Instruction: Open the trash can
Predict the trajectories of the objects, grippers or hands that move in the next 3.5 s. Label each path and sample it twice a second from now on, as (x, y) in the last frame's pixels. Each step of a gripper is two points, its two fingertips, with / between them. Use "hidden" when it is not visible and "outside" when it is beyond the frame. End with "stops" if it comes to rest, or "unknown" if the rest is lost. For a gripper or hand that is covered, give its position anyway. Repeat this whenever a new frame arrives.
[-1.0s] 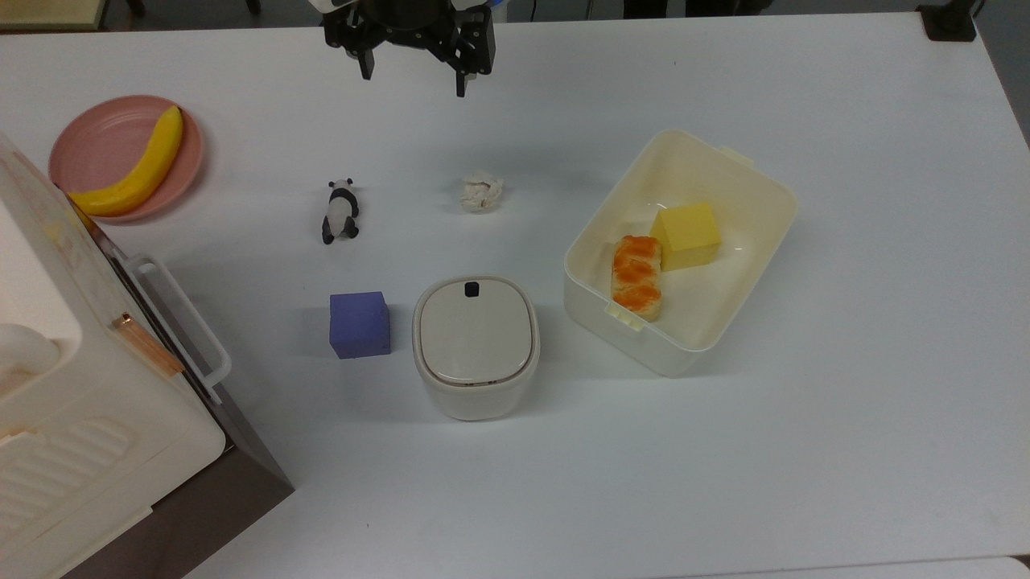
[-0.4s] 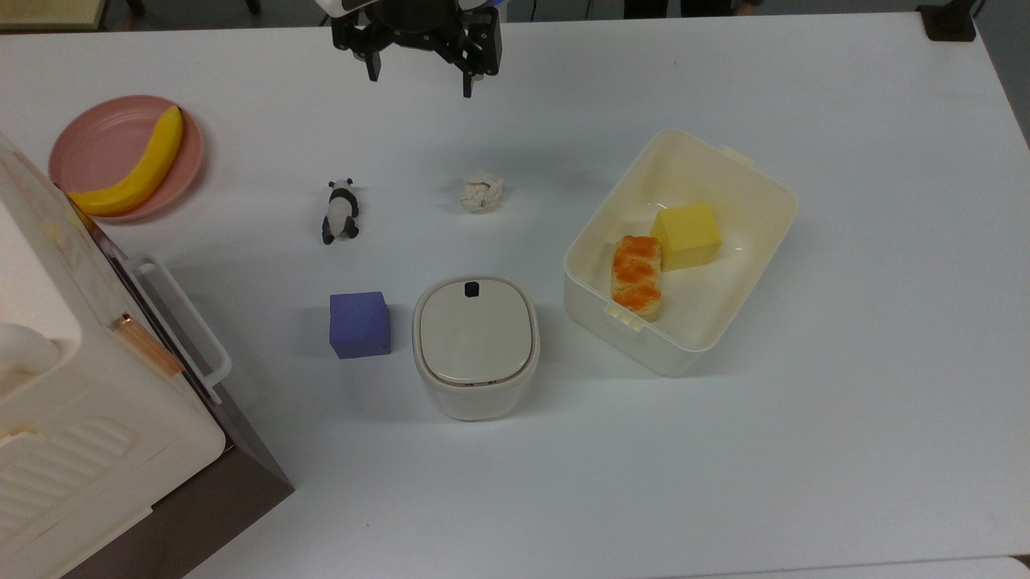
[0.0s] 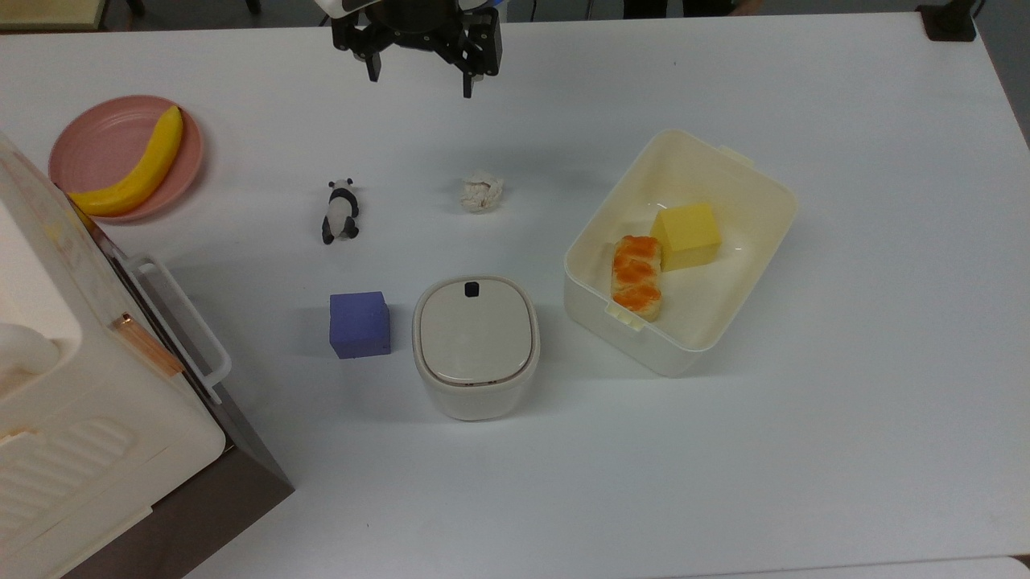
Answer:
gripper: (381, 81)/(465, 95) (385, 87)/(469, 100) (397, 155)/(469, 164) (443, 257)/(448, 257) (473, 295)/(473, 295) (477, 298)/(478, 298) (442, 222)/(448, 223) (376, 120)/(436, 121)

